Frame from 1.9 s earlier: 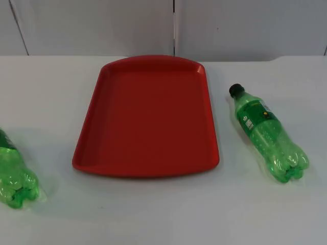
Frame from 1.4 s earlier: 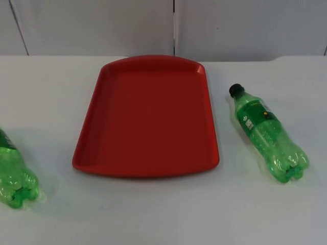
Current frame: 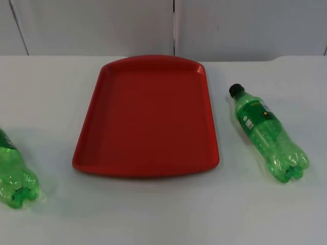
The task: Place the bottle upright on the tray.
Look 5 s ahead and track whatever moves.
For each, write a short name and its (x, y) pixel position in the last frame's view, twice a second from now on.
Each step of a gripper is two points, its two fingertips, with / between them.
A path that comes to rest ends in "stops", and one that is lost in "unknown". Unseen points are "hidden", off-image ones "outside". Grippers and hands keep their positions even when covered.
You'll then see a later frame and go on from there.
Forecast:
robot's left gripper: outside outside outside outside outside outside outside/(10, 127) outside/(16, 140) outside/(17, 137) outside/(16, 137) outside/(13, 134)

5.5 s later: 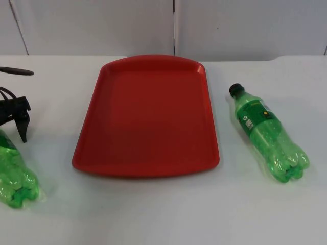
green plastic soda bottle: (6, 161) (8, 153) (10, 145) (14, 125) (27, 56) (46, 1) (91, 0) (127, 0) (130, 18) (129, 41) (132, 55)
robot's left gripper: outside/(16, 140) outside/(8, 145) outside/(10, 143) outside/(13, 112) outside/(15, 15) outside outside outside outside (123, 7)/(146, 15) (129, 27)/(151, 35)

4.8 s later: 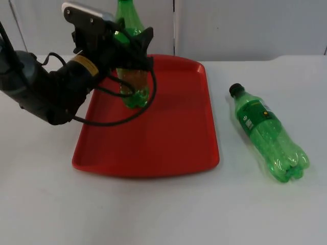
robot's left gripper: (126, 25)/(147, 33) (131, 26)/(152, 35) (128, 28)/(159, 42) (128, 28)/(160, 42) (126, 28)/(160, 41) (132, 16)/(166, 30) (134, 34)/(166, 47) (121, 48)/(153, 62) (99, 58)/(135, 72) (76, 49)/(118, 64) outside

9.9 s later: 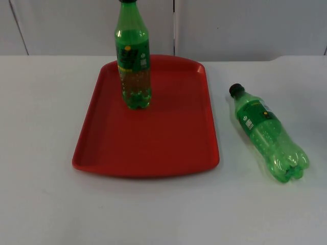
green plastic soda bottle: (269, 135) (269, 135) (269, 135) (269, 135) (269, 135) (269, 135) (269, 135) (269, 128) (271, 111) (271, 69) (254, 44)
robot's right gripper: outside outside (272, 82)/(317, 78) (242, 87)/(283, 86) (230, 101)/(269, 97) (227, 116)/(265, 112) (234, 122)/(258, 119) (235, 123)/(258, 120) (237, 98)/(260, 95) (246, 64)/(269, 60) outside

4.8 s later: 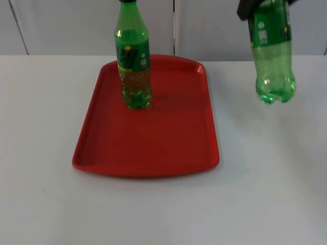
green plastic soda bottle: (271, 41) (227, 50) (182, 59) (145, 67) (138, 72) (130, 77) (123, 81) (119, 79) (120, 80) stops
robot's right gripper: (245, 11)/(269, 8) outside (135, 21)/(153, 9) (124, 58)/(139, 42) (112, 76)/(128, 64) (111, 78)/(127, 66) (110, 80)/(128, 66) (111, 92)/(132, 74) (111, 92)/(133, 74) (118, 104)/(138, 87) (136, 107)/(155, 88)

